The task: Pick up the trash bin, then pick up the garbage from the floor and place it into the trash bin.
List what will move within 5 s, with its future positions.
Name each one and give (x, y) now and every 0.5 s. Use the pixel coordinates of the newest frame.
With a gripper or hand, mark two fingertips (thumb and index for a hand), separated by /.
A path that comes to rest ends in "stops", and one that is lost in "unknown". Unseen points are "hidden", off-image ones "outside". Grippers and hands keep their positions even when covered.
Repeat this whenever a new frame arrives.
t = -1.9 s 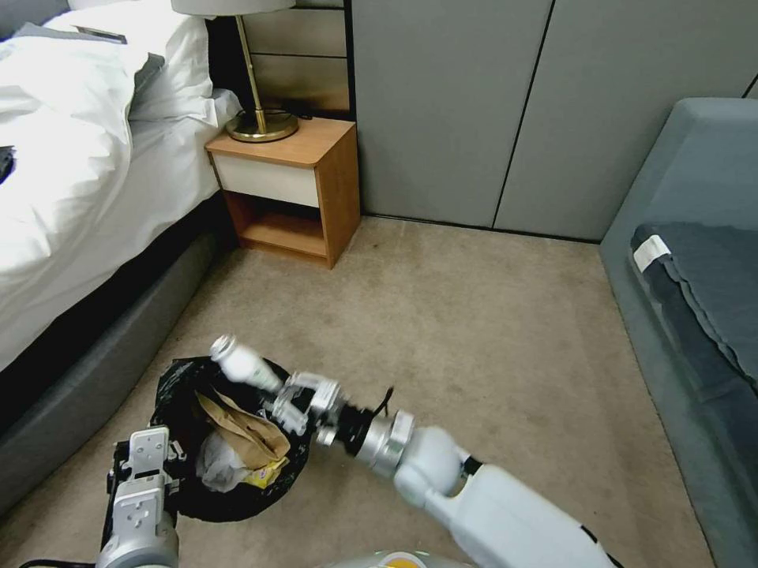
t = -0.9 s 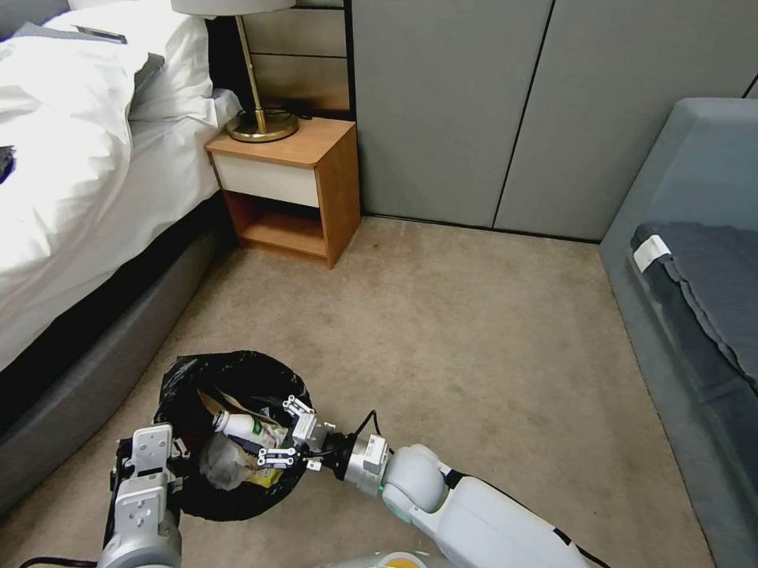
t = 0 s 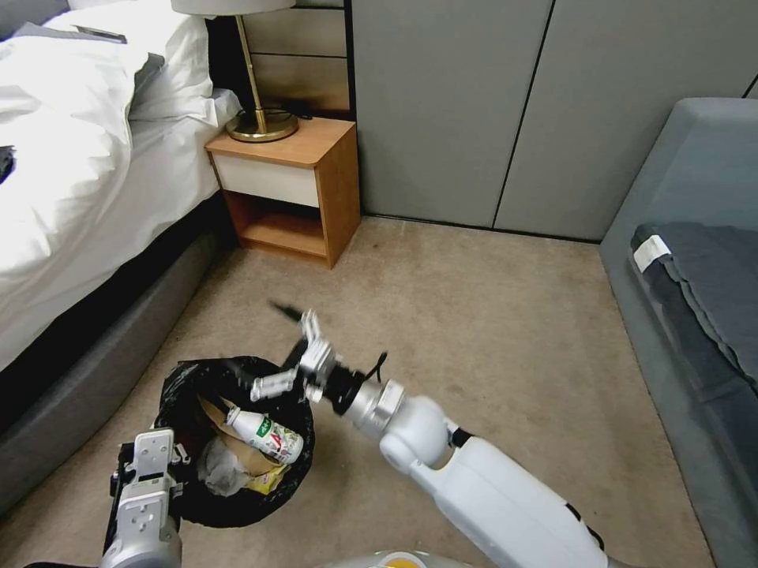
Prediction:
white plastic bottle: (267, 435) (264, 434) (264, 433) (263, 434) (259, 442) (265, 454) (265, 457) (265, 456) (265, 456) stops
trash bin with black liner: (235, 441) (233, 440) (232, 440) (231, 441) (227, 450) (233, 463) (233, 466) (233, 465) (233, 466) stops
robot's left gripper: (159, 425)/(160, 425) (157, 425)/(157, 425) (155, 426)/(155, 426) (152, 427)/(153, 427) (145, 435)/(146, 435) (152, 448)/(153, 448) (151, 453)/(152, 453) (151, 452)/(151, 452) (152, 451)/(153, 451) (152, 454)/(153, 454) (149, 460)/(150, 460)
robot's right gripper: (273, 287)/(224, 342) (391, 262)/(335, 291) (437, 306)/(386, 323) (448, 299)/(397, 314) (450, 285)/(400, 299) (451, 284)/(402, 298) (449, 286)/(400, 301) (451, 288)/(401, 303) stops

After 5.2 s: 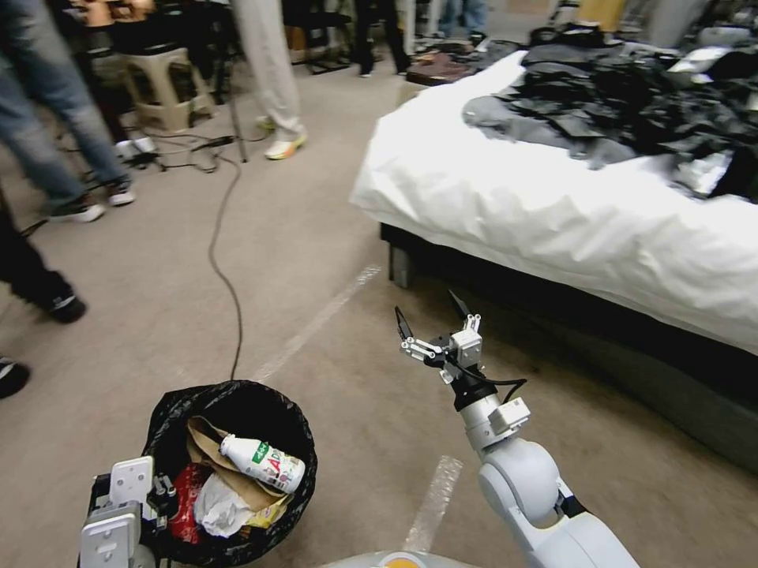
white plastic bottle: (264, 464) (261, 461) (261, 458) (264, 453) (271, 450) (275, 456) (278, 461) (277, 456) (255, 448) (228, 457) (223, 457)
human hand: outside outside outside (81, 49)/(61, 54) (90, 54)/(68, 60) (90, 53)/(68, 59) (90, 52)/(68, 58) (90, 49)/(70, 55) (90, 40)/(71, 46) (88, 32)/(71, 38) outside
robot's left gripper: (148, 462)/(149, 461) (145, 462)/(145, 461) (145, 458)/(146, 457) (147, 452)/(148, 451) (164, 457)/(165, 457) (177, 471)/(177, 471) (179, 465)/(180, 464) (169, 458)/(205, 441) (151, 451)/(212, 420) (109, 454)/(182, 423) (127, 417)/(202, 410)
robot's right gripper: (449, 294)/(398, 311) (448, 296)/(397, 313) (450, 295)/(399, 313) (451, 297)/(400, 315) (454, 300)/(403, 318) (460, 306)/(409, 324) (460, 312)/(408, 332) (451, 318)/(399, 340) (450, 320)/(399, 344) (450, 321)/(398, 345) (453, 320)/(400, 339)

